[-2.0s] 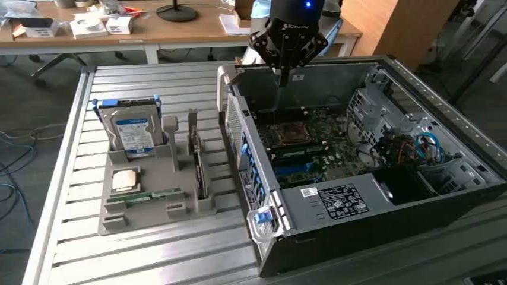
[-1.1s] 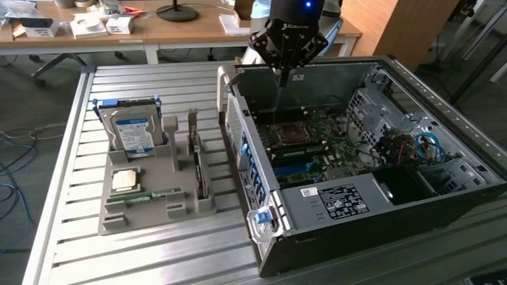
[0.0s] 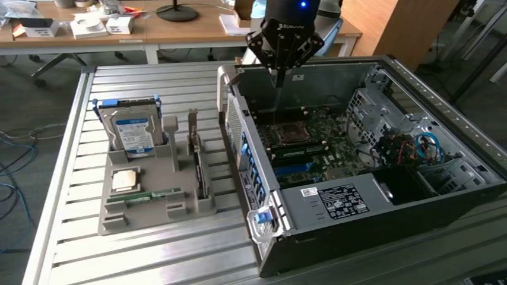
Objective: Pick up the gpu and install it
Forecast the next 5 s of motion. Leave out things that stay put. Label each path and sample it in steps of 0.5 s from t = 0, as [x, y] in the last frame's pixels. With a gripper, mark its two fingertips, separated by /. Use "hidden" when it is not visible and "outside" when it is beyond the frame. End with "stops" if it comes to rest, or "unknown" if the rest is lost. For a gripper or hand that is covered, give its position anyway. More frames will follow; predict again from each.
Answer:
gripper: [276, 84]/[276, 84] [271, 85]/[270, 85] [264, 85]/[264, 85] [257, 86]/[257, 86] [248, 87]/[247, 87] [239, 88]/[238, 88] [230, 89]/[230, 89] [221, 90]/[221, 90] [212, 91]/[212, 91] [204, 92]/[203, 92] [196, 93]/[196, 93]

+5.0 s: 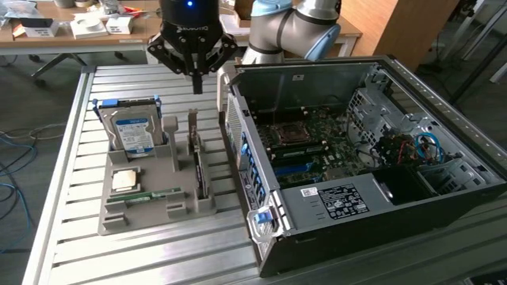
gripper: [196, 93]/[196, 93] [192, 93]/[192, 93] [192, 93]/[192, 93] [191, 94]/[191, 94] [188, 97]/[188, 97] [189, 101]/[189, 101] [190, 106]/[190, 106] [191, 110]/[190, 110] stops

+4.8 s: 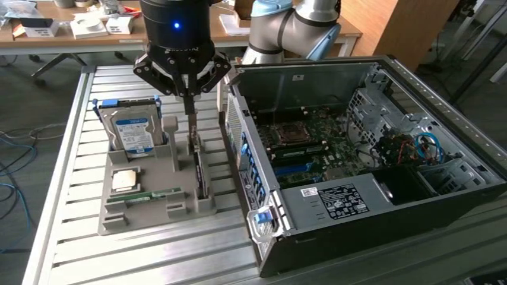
gripper: [191, 113]/[191, 113] [191, 113]/[191, 113] [191, 113]/[191, 113] [194, 113]/[188, 114] [201, 112]/[181, 114] [203, 113]/[179, 115] [203, 116]/[179, 118] [203, 120]/[180, 123] [204, 124]/[181, 127] [204, 128]/[181, 130] [204, 132]/[182, 134]

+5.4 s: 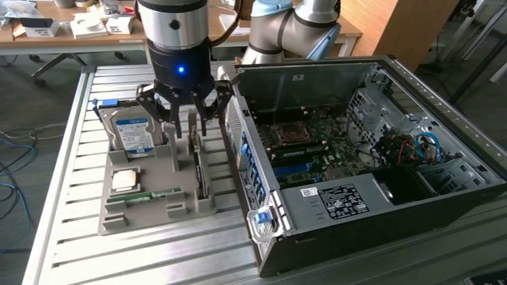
gripper: [204, 135]/[182, 137] [204, 138]/[183, 141] [205, 141]/[183, 143] [205, 141]/[183, 144] [205, 143]/[184, 145] [205, 145]/[184, 148] [206, 146]/[185, 149] [207, 147]/[187, 149] stops

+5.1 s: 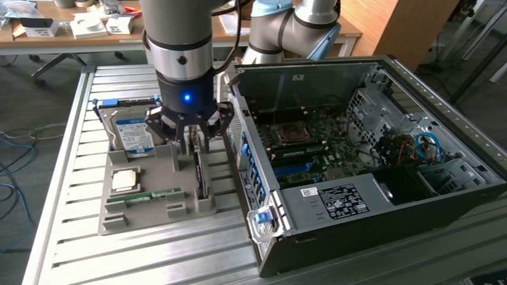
gripper: [208, 151]/[187, 153] [208, 153]/[187, 155] [209, 153]/[189, 155] [209, 155]/[189, 157] [209, 158]/[189, 160] [210, 161]/[190, 163] [210, 162]/[190, 164] [210, 163]/[190, 166] stops

